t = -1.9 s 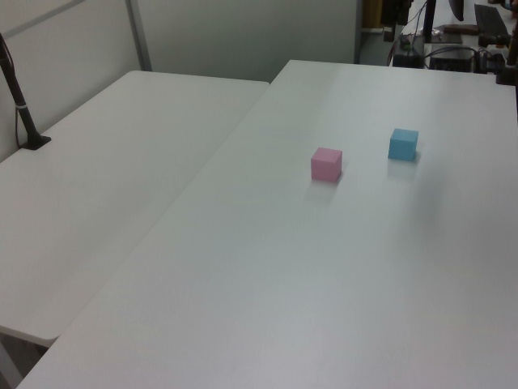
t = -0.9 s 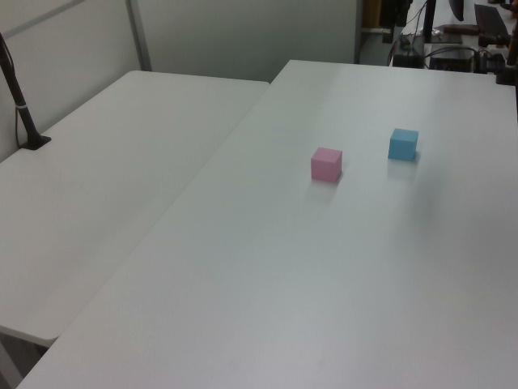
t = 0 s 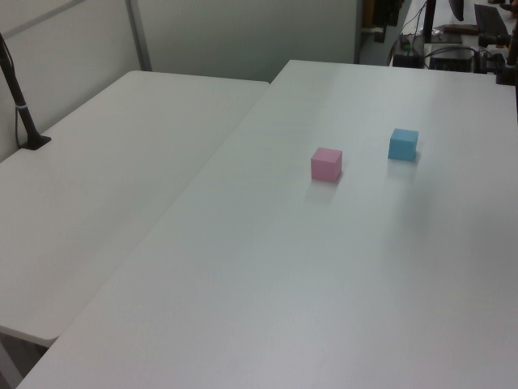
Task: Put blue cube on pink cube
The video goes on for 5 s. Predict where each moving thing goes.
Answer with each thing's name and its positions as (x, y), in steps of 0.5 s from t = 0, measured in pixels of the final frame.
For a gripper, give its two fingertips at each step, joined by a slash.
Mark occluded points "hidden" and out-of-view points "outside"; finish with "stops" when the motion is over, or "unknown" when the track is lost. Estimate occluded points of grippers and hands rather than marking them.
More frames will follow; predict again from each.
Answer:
gripper: (392, 26)/(379, 42) (389, 26)/(377, 40) (389, 26)/(377, 41) (389, 28)/(377, 43) (390, 29)/(379, 45) (393, 36)/(382, 52) (426, 47)/(422, 62) (417, 84)/(411, 100) (409, 112)/(403, 129) (408, 125)/(402, 142) (409, 134)/(405, 146)

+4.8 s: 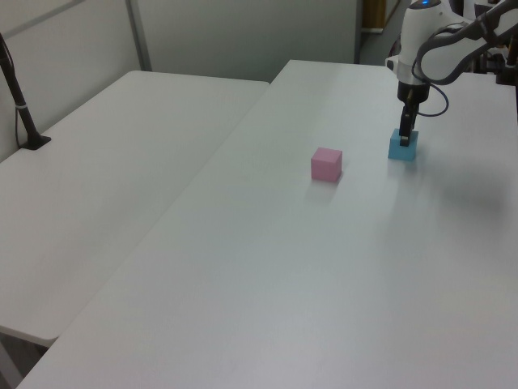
blue cube: (403, 144) (404, 141) (406, 113) (399, 76) (374, 75) (346, 94) (339, 125) (332, 140) (331, 146) stops
gripper: (410, 129)/(404, 145) (408, 135)/(403, 145) (414, 106)/(409, 116) (408, 63)/(403, 70) (384, 50)/(379, 57) (352, 91)/(345, 99) (346, 116)/(341, 126) (338, 131)/(332, 142) (337, 137)/(330, 148) (340, 130)/(327, 149) (343, 99)/(326, 118)

